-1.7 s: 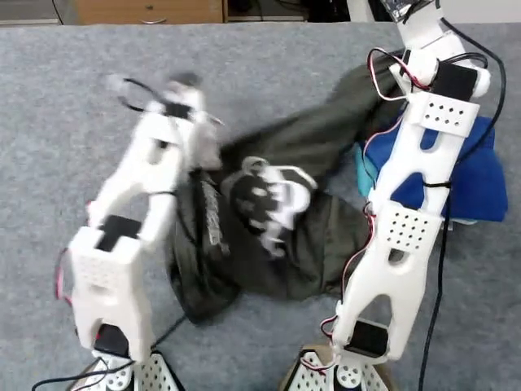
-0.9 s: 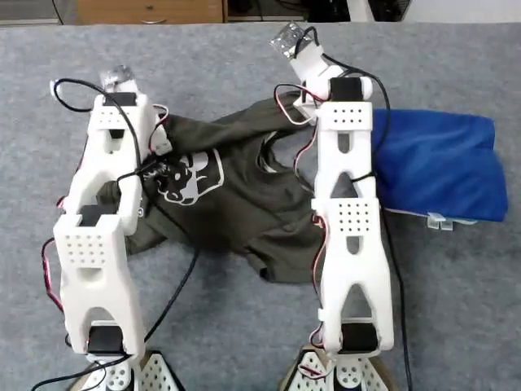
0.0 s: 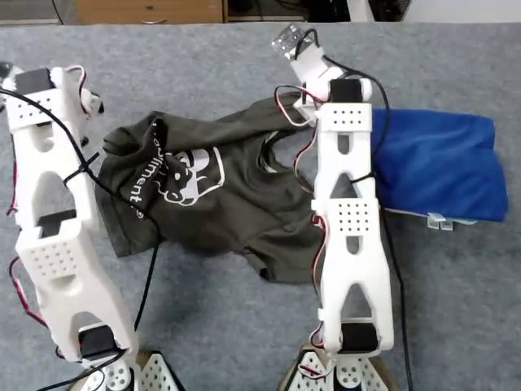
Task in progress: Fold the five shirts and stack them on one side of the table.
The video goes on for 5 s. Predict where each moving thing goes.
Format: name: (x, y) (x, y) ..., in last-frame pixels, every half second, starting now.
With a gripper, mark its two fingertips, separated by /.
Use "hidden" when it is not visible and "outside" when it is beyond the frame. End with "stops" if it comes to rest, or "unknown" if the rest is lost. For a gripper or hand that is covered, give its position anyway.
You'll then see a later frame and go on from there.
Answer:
dark olive printed T-shirt: (228, 186) (226, 184) (222, 180) (218, 175) (216, 173) (217, 174) (219, 179) (221, 186) stops
left gripper: (85, 143)/(109, 141) (90, 131)/(104, 128) (89, 111)/(96, 108) (73, 109)/(91, 99) (90, 120)/(113, 108) (126, 142)/(141, 133) (134, 177)/(142, 172) (118, 197)/(128, 192) (85, 161)/(110, 148) (87, 133)/(116, 119) (97, 139)/(120, 128)
right gripper: (309, 116)/(316, 114) (308, 118)/(315, 116) (306, 121)/(312, 119) (301, 123)/(307, 120) stops

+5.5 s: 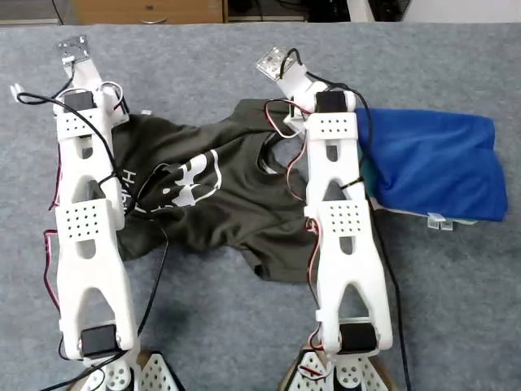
dark olive printed T-shirt: (221, 187) (221, 187) (221, 187) (221, 184) (217, 155) (240, 143) (269, 166) (289, 204) (284, 213) (262, 202) (216, 182)
left gripper: (109, 137)/(125, 131) (99, 138)/(121, 128) (115, 135)/(122, 132) (106, 117)/(113, 114) (67, 72)/(75, 69) (20, 101)/(28, 97) outside outside outside outside (1, 192)/(8, 188)
right gripper: (299, 124)/(305, 121) (299, 124)/(305, 121) (299, 124)/(305, 121) (299, 124)/(305, 121) (319, 39)/(328, 36) (360, 1)/(374, 0) (421, 21)/(435, 19) (485, 55)/(496, 51) (478, 53)/(490, 48) (422, 27)/(441, 22) (320, 4)/(337, 2)

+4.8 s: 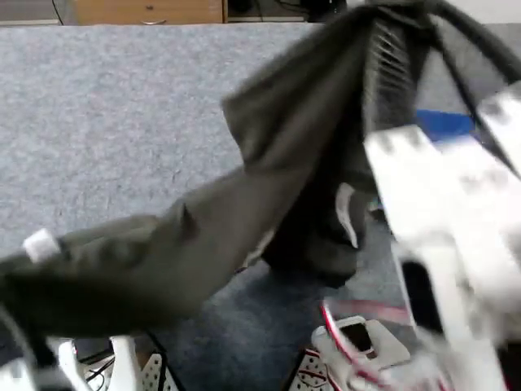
dark olive printed T-shirt: (248, 195) (195, 164) (189, 149) (195, 158) (203, 174) (209, 189) (207, 195) (205, 197) (205, 198) (201, 201) (198, 204)
left gripper: (0, 285)/(7, 280) (9, 117)/(17, 113) (31, 83)/(38, 80) (51, 116)/(57, 114) (65, 168)/(71, 165) (77, 214)/(84, 211) (81, 231)/(87, 228) (83, 242)/(89, 239) (83, 255)/(90, 253) (74, 241)/(90, 233) (65, 228)/(89, 214)
right gripper: (389, 11)/(411, 7) (274, 1)/(287, 0) (260, 5)/(269, 2) (267, 23)/(276, 19) (281, 58)/(288, 55) (292, 97)/(299, 93) (297, 139)/(303, 136) (306, 174)/(312, 171) (316, 209)/(324, 205) (295, 201)/(309, 193) (273, 192)/(294, 181)

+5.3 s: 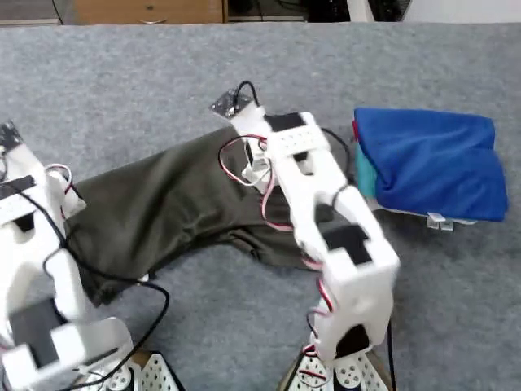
left gripper: (59, 220)/(89, 202) (57, 204)/(77, 192) (59, 191)/(66, 186) (59, 191)/(65, 187) (59, 191)/(65, 187) (59, 191)/(65, 187) (59, 191)/(65, 187) (44, 182)/(66, 172) (40, 190)/(65, 178) (38, 201)/(64, 189) (43, 221)/(69, 208)
right gripper: (260, 187)/(285, 173) (262, 196)/(277, 186) (266, 216)/(274, 211) (274, 230)/(287, 222) (287, 213)/(313, 196) (274, 160)/(295, 147) (296, 134)/(304, 130) (298, 113)/(319, 102) (294, 132)/(317, 119) (289, 161)/(311, 147) (279, 180)/(298, 167)

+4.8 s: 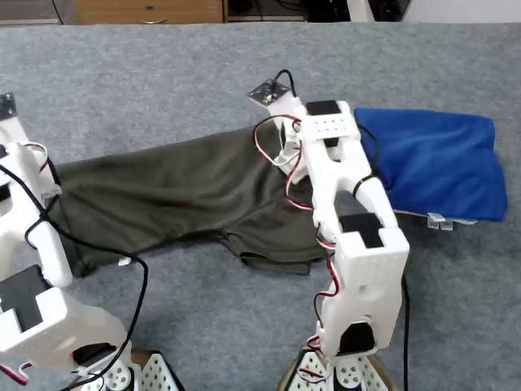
left gripper: (37, 208)/(64, 195) (51, 241)/(77, 227) (65, 274)/(90, 258) (71, 277)/(78, 271) (61, 247)/(68, 242) (53, 217)/(60, 213) (57, 215)/(64, 211) (59, 220)/(65, 216) (42, 191)/(49, 187) stops
right gripper: (287, 179)/(308, 165) (268, 180)/(282, 170) (250, 181)/(257, 175) (250, 181)/(257, 175) (252, 179)/(259, 174) (255, 178)/(262, 172) (259, 176)/(266, 171) (263, 179)/(274, 169) (273, 203)/(288, 182) (281, 245)/(290, 214) (274, 264)/(279, 231)

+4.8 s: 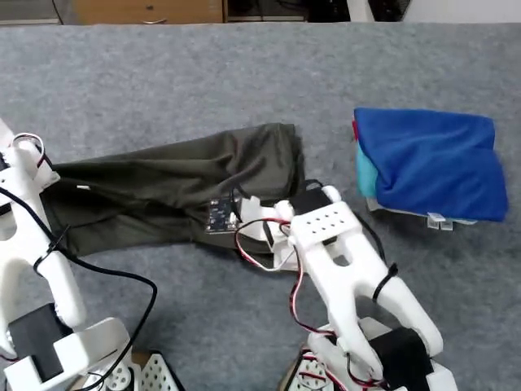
dark olive printed T-shirt: (189, 195) (189, 195) (189, 195) (189, 195) (189, 195) (188, 195) (182, 174) (206, 152) (236, 163) (195, 152) (163, 145)
left gripper: (43, 191)/(50, 187) (45, 193)/(51, 188) (46, 194)/(52, 190) (46, 194)/(52, 190) (46, 194)/(52, 190) (35, 188)/(42, 183) (20, 178)/(26, 173) outside outside outside (0, 73)/(5, 69)
right gripper: (276, 264)/(282, 230) (272, 263)/(277, 236) (272, 262)/(274, 246) (271, 261)/(273, 251) (270, 259)/(273, 252) (270, 206)/(274, 200) (293, 90)/(300, 85) (405, 6)/(415, 1) (467, 5)/(476, 0) (357, 6)/(366, 2) (269, 8)/(278, 3)

